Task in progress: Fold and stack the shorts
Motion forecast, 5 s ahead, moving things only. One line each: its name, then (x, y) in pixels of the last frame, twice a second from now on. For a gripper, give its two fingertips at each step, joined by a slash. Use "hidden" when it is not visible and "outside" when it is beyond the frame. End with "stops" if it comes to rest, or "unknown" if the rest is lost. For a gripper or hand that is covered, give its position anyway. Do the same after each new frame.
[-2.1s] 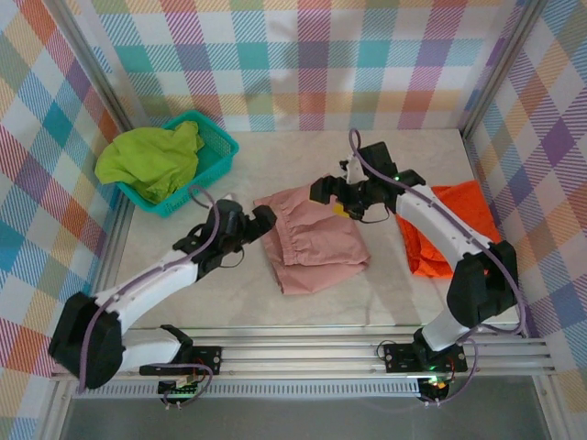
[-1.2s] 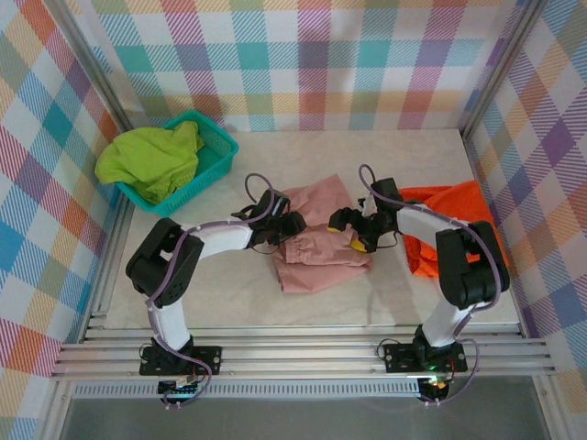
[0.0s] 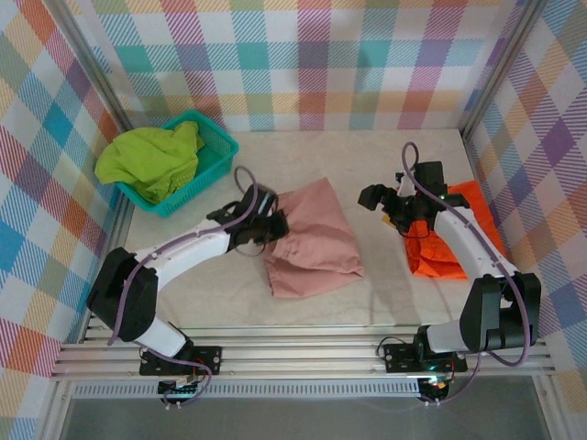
pink shorts: (310, 240) (293, 253) (293, 252) (293, 252) (293, 251) (293, 249) (327, 237) (366, 223) (392, 213) (411, 205) (430, 203)
robot's left gripper: (284, 228)/(285, 228) (247, 233)/(273, 223) (258, 247)/(283, 234) (256, 256)/(280, 242) (256, 255)/(280, 241) (257, 254)/(281, 240) (249, 251)/(273, 237) stops
robot's right gripper: (360, 202)/(382, 218) (355, 211)/(377, 226) (328, 221)/(348, 232) (317, 232)/(335, 241) (314, 236)/(331, 245) (312, 238)/(323, 245) (329, 231)/(330, 231) (375, 206)/(376, 206) (398, 193)/(400, 192) (415, 184)/(416, 183) (443, 183)/(444, 182)

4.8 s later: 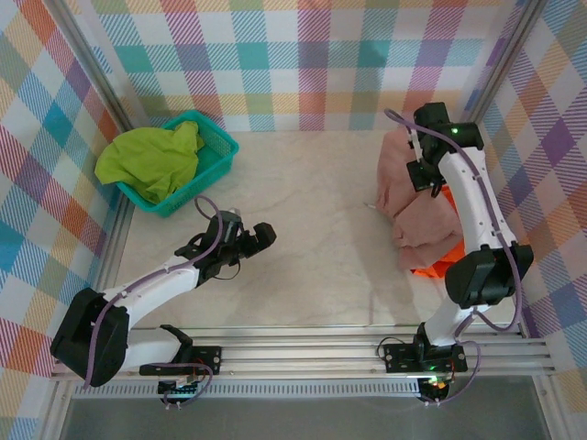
pink shorts: (421, 201) (435, 207) (438, 215) stops
lime green shorts: (152, 160) (152, 160) (152, 160) (152, 160) (152, 160) (152, 160) (153, 160) (161, 159) (165, 62) (236, 148) (293, 216)
robot's left gripper: (246, 247)/(270, 233) (247, 249)/(272, 236) (249, 246)/(274, 233) (233, 215)/(261, 202) (195, 179)/(224, 163) (140, 164)/(166, 142) (157, 171)/(178, 153) (173, 159)/(174, 158) (169, 65)/(171, 64) (265, 146)/(285, 138) (268, 192)/(298, 195)
robot's right gripper: (430, 182)/(432, 181) (456, 185)/(457, 184) (462, 191)/(495, 179) (404, 182)/(435, 191) (389, 217)/(406, 238) (401, 189)/(419, 206) (401, 193)/(419, 207) (400, 193)/(418, 207) (399, 193)/(417, 207) (395, 196)/(413, 209) (369, 207)/(392, 216)

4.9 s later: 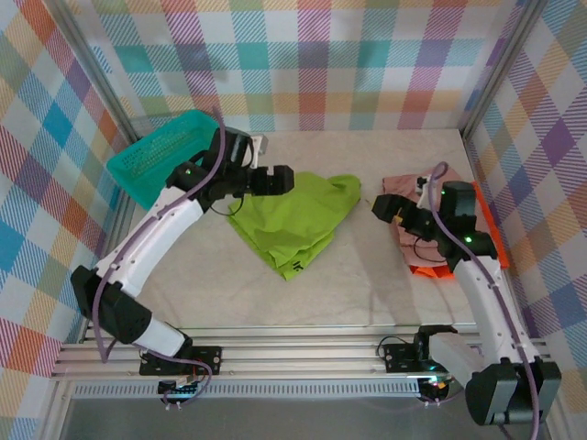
lime green shorts: (293, 216) (293, 216) (293, 217) (290, 216) (274, 210) (271, 211) (271, 211) (271, 212) (270, 207) (277, 163) (265, 161)
robot's left gripper: (260, 182)/(291, 181) (274, 234)/(296, 244) (280, 249)/(285, 251) (279, 203)/(279, 203) (226, 158)/(226, 158) (231, 161)/(232, 161) (233, 161)/(233, 161) (233, 162)/(233, 162) (226, 155)/(226, 155) (187, 104)/(187, 104) (133, 76)/(133, 76)
robot's right gripper: (373, 203)/(395, 213) (373, 206)/(398, 216) (373, 207)/(398, 216) (369, 208)/(394, 217) (342, 210)/(367, 214) (333, 194)/(353, 197) (337, 198)/(351, 201) (338, 201)/(346, 203) (345, 189)/(346, 189) (373, 132)/(374, 132) (390, 131)/(391, 131)

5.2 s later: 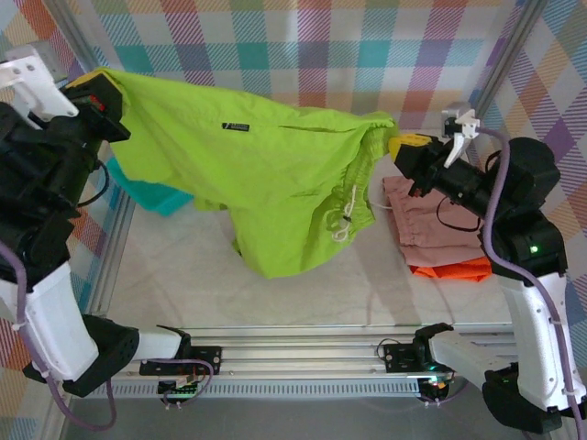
lime green shorts: (259, 168) (270, 189) (301, 228) (303, 227) (304, 225) (302, 224) (300, 223) (296, 224) stops
robot's left gripper: (105, 72)/(105, 72) (183, 64)/(184, 64) (237, 119)/(265, 115) (228, 168)/(260, 160) (244, 254)/(274, 247) (236, 272)/(266, 263) (215, 264)/(242, 249) (202, 262)/(226, 244) (199, 307)/(213, 290) (202, 308)/(208, 301) (216, 291)/(219, 287)
robot's right gripper: (393, 139)/(393, 139) (391, 144)/(391, 144) (368, 148)/(389, 152) (342, 158)/(364, 166) (316, 156)/(334, 168) (320, 157)/(337, 170) (321, 163)/(338, 181) (325, 144)/(342, 162) (338, 186)/(356, 203) (346, 204)/(365, 218) (349, 214)/(369, 227)

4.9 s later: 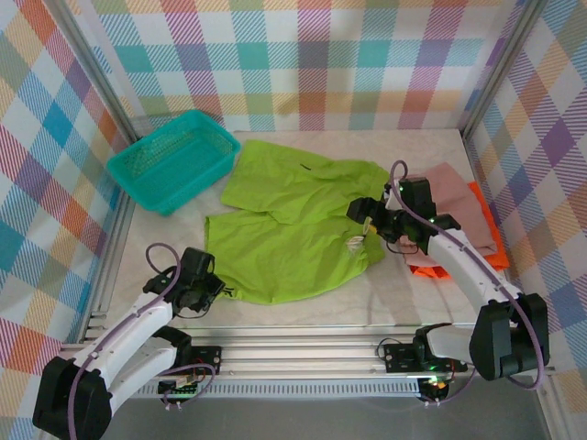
lime green shorts: (292, 225) (293, 222) (295, 218) (295, 218) (295, 217) (280, 208) (262, 230) (269, 234) (282, 231) (287, 230) (290, 229)
robot's left gripper: (213, 294)/(219, 287) (215, 277)/(215, 277) (212, 257)/(213, 257) (212, 260)/(213, 260) (212, 261)/(212, 261) (179, 219)/(179, 219) (138, 196)/(139, 196) (177, 188)/(177, 187) (188, 186)/(188, 186) (188, 169)/(215, 149) (224, 239)/(248, 219)
robot's right gripper: (348, 213)/(369, 226) (352, 224)/(373, 237) (376, 249)/(390, 264) (372, 248)/(381, 261) (375, 254)/(375, 254) (377, 228)/(377, 228) (373, 228)/(373, 229) (372, 225)/(373, 226) (369, 200)/(370, 201) (362, 159)/(379, 179) (326, 176)/(345, 194)

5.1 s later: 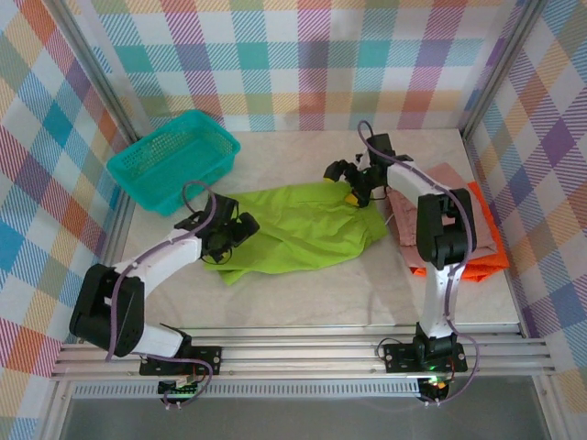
lime green shorts: (291, 229) (293, 229) (293, 229) (293, 229) (292, 228) (289, 231) (288, 235) (292, 236) (280, 241) stops
robot's left gripper: (227, 248)/(252, 228) (219, 251)/(243, 232) (220, 290)/(229, 277) (230, 281)/(236, 274) (218, 267)/(218, 267) (184, 279)/(193, 268) (209, 239)/(230, 215) (230, 266)/(252, 245) (204, 269)/(226, 247) (208, 234)/(232, 213) (232, 266)/(257, 248)
robot's right gripper: (326, 180)/(346, 198) (332, 182)/(351, 200) (332, 182)/(351, 201) (332, 183)/(351, 201) (333, 183)/(351, 202) (330, 187)/(347, 207) (337, 184)/(355, 202) (347, 222)/(368, 240) (334, 236)/(354, 253) (357, 213)/(380, 227) (353, 228)/(373, 241)

